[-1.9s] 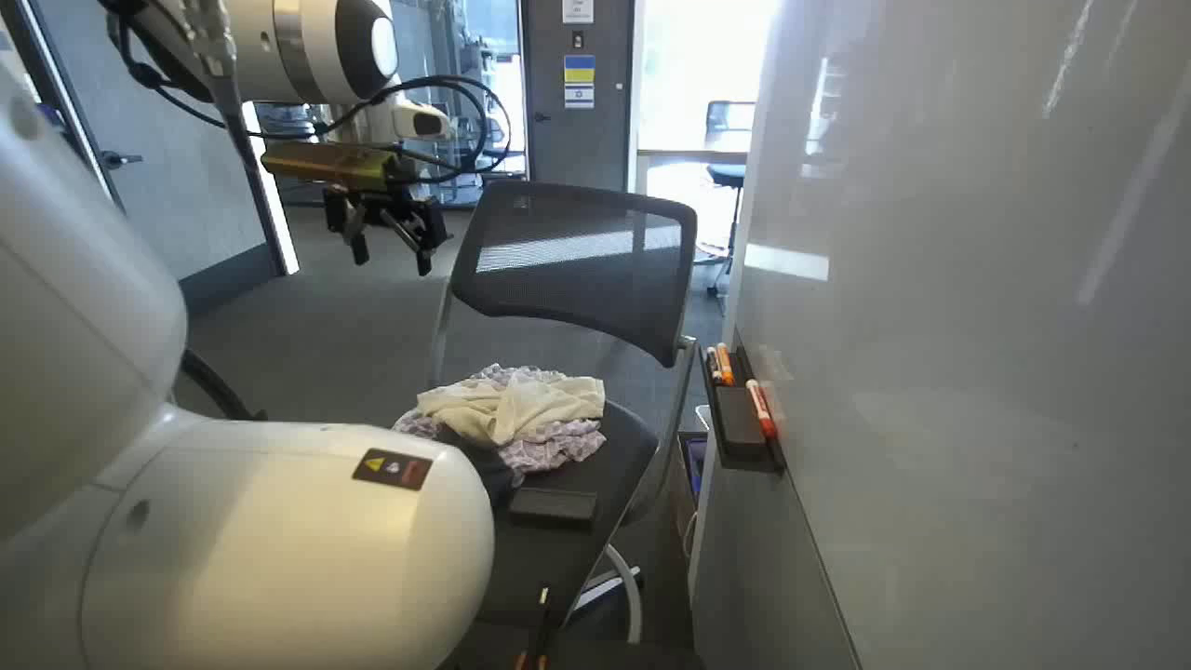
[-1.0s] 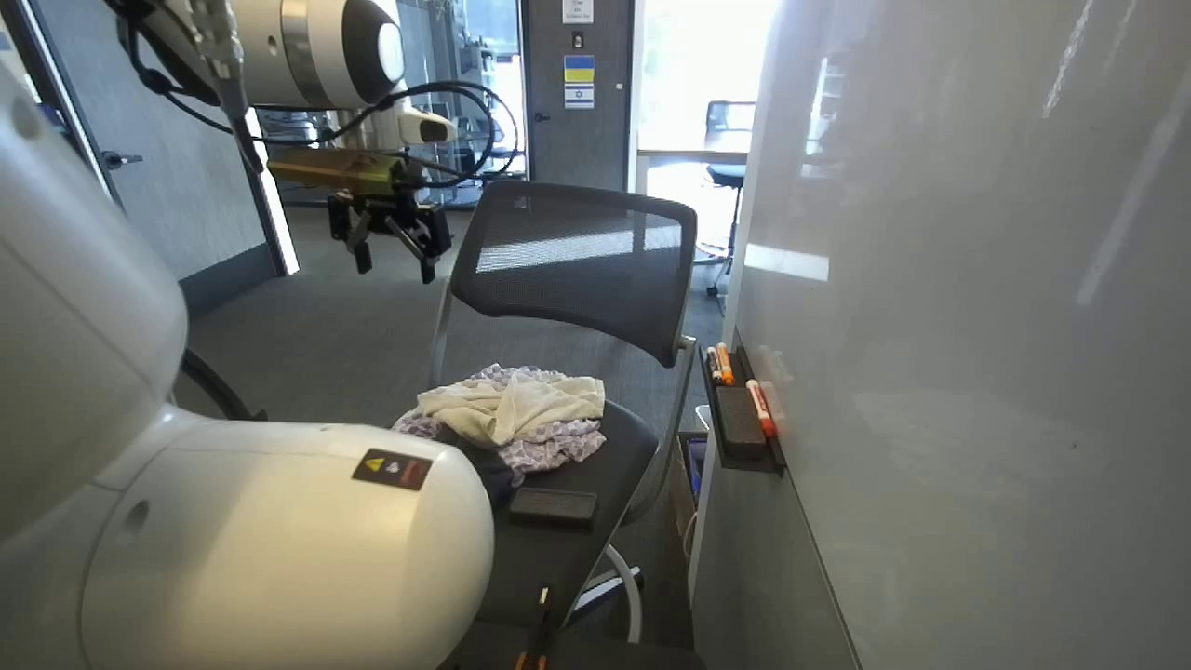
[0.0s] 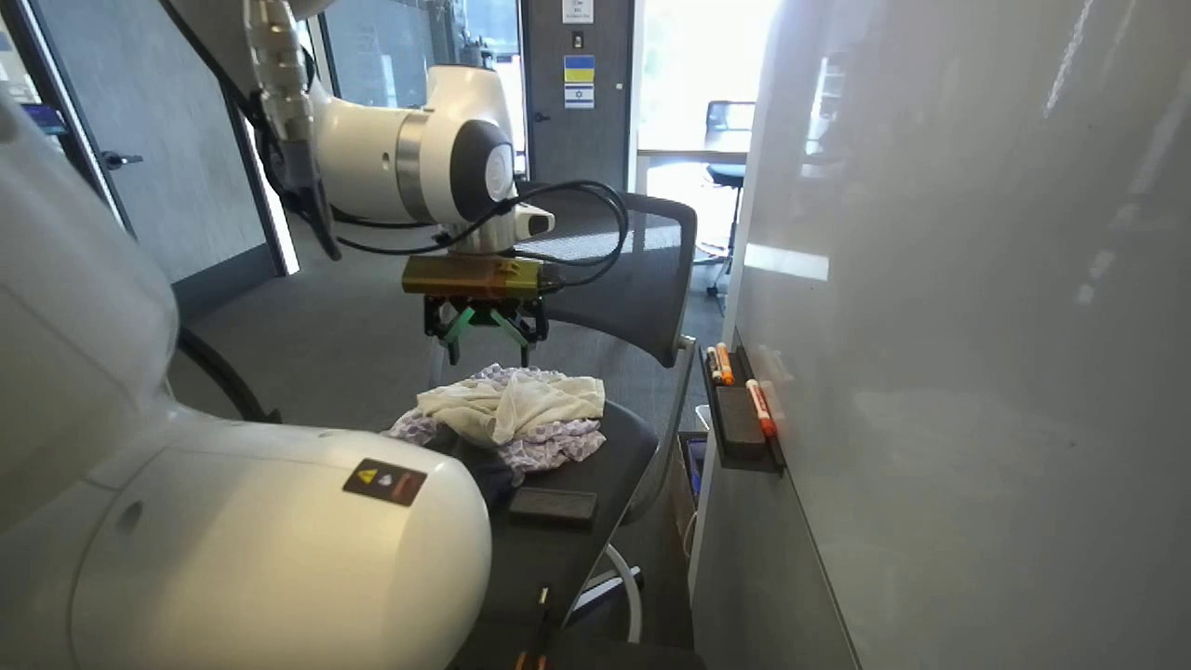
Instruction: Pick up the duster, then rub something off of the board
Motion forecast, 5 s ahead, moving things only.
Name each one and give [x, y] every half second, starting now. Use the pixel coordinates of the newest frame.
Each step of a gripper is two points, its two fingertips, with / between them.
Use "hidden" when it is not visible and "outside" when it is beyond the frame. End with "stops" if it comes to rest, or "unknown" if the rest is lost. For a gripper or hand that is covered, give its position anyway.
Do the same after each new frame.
gripper: [524, 363]/[459, 362] [531, 375]/[466, 374] [526, 424]/[457, 433] [544, 475]/[481, 498] [561, 500]/[507, 529] [566, 479]/[522, 509] [579, 492]/[540, 525] [581, 493]/[550, 527] [576, 506]/[543, 543] [539, 492]/[501, 530] [547, 451]/[506, 487]

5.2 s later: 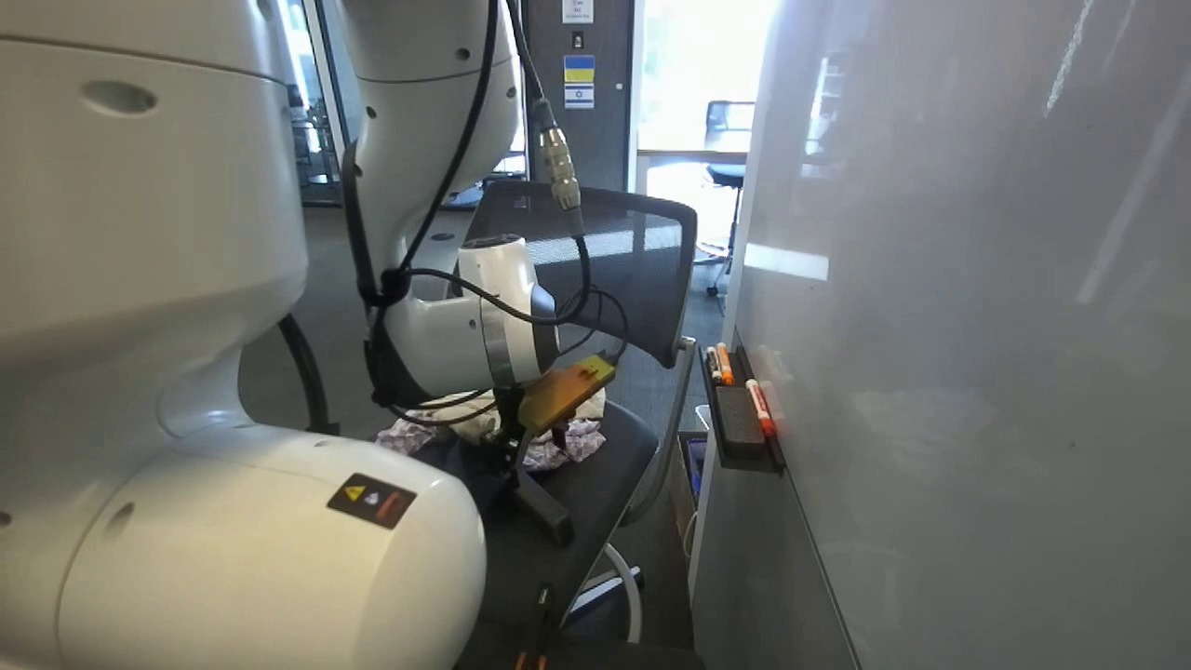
gripper: [557, 448]/[515, 484] [557, 477]/[509, 510] [560, 512]/[506, 537] [538, 501]/[482, 520] [514, 504]/[454, 514] [528, 480]/[469, 490] [551, 485]/[491, 493] [547, 490]/[489, 491] [562, 498]/[507, 498] [573, 516]/[521, 518] [581, 522]/[532, 523]

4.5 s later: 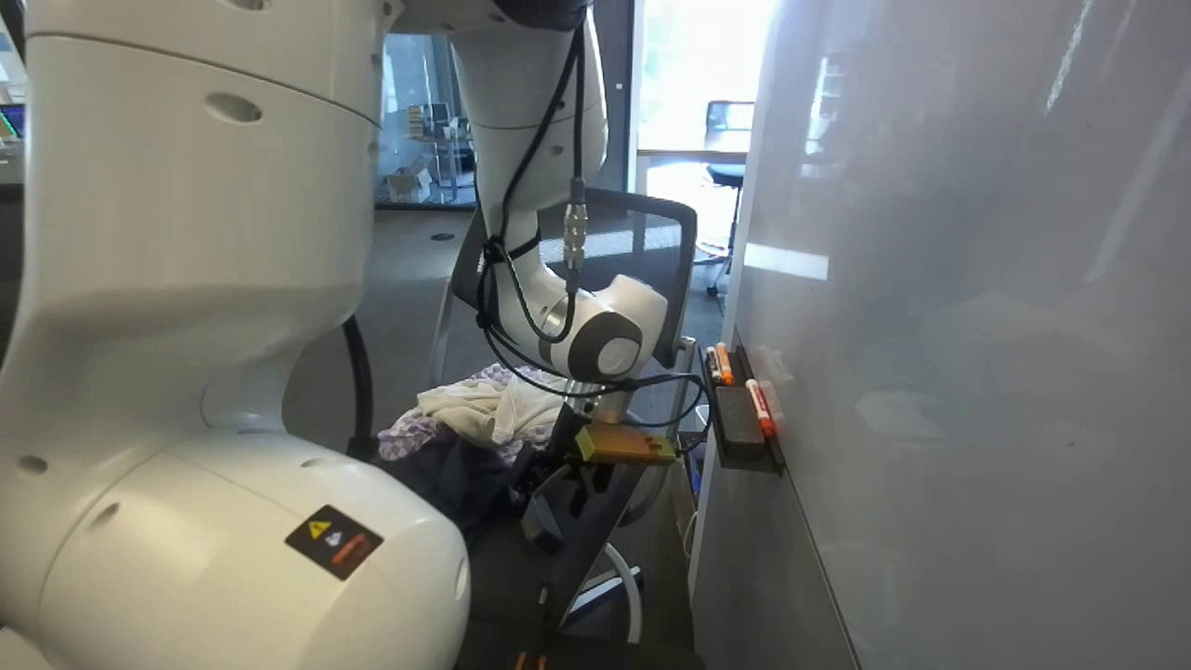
black whiteboard duster: [536, 512] [536, 512] [536, 512] [545, 513] [540, 506] [533, 489] [537, 441] [551, 364] [578, 298] [640, 246] [699, 225]
gripper: [572, 516]/[520, 517] [582, 522]/[533, 523] [574, 522]/[526, 522] [554, 531]/[525, 530] [548, 522]/[518, 520] [544, 500]/[509, 503] [556, 454]/[521, 465] [574, 361]/[543, 381] [596, 289]/[572, 318] [661, 235]/[639, 270] [726, 199]/[708, 236]

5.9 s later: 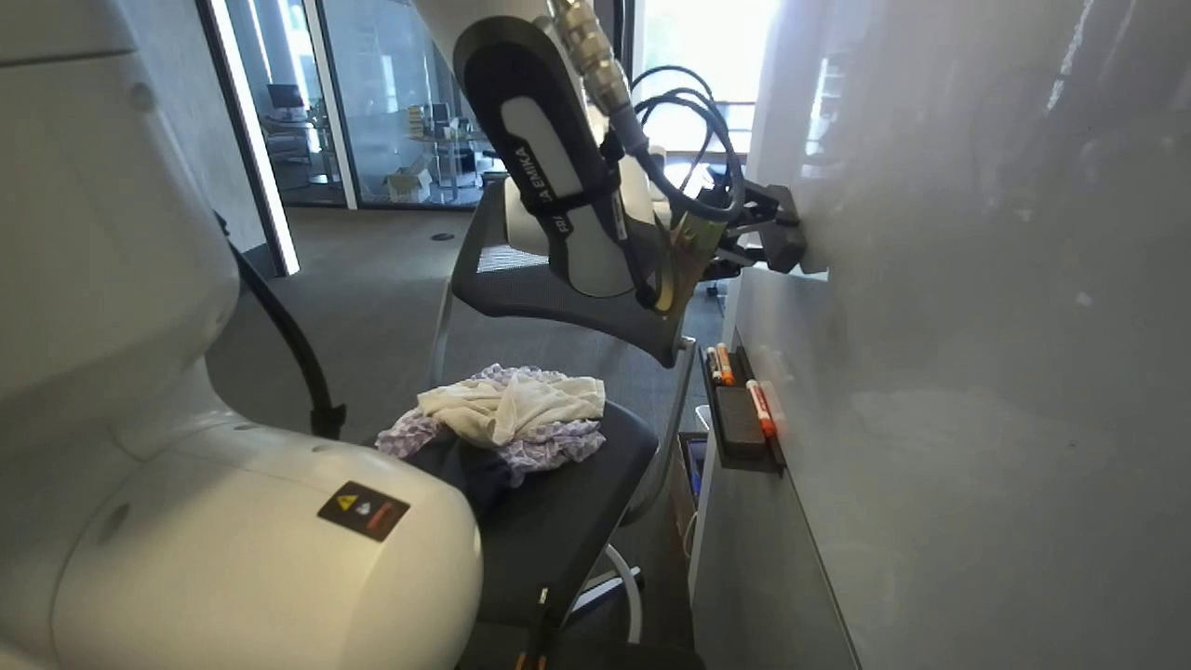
black whiteboard duster: [780, 229] [776, 249] [771, 269] [774, 274] [745, 268] [668, 286] [588, 333] [592, 381] [563, 426] [539, 468] [536, 499]
gripper: [791, 219]/[772, 252] [785, 243]/[767, 274] [782, 275]/[762, 303] [783, 276]/[762, 303] [799, 234]/[780, 265] [676, 286]/[651, 306] [593, 330]/[562, 341] [622, 376]/[587, 383] [592, 422]/[557, 425] [550, 479]/[515, 479] [554, 484]/[500, 478]

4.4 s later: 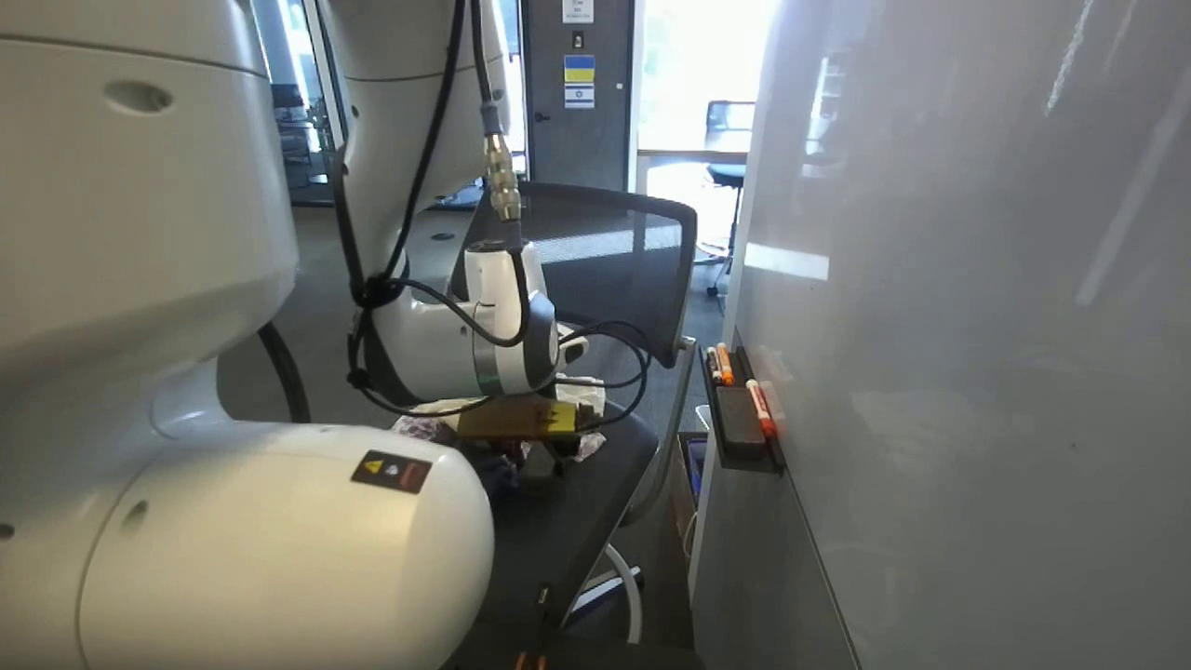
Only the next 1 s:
black whiteboard duster: [540, 462] [537, 493] [536, 499]
gripper: [559, 470]/[524, 471] [548, 486]/[500, 482] [554, 462]/[495, 454]

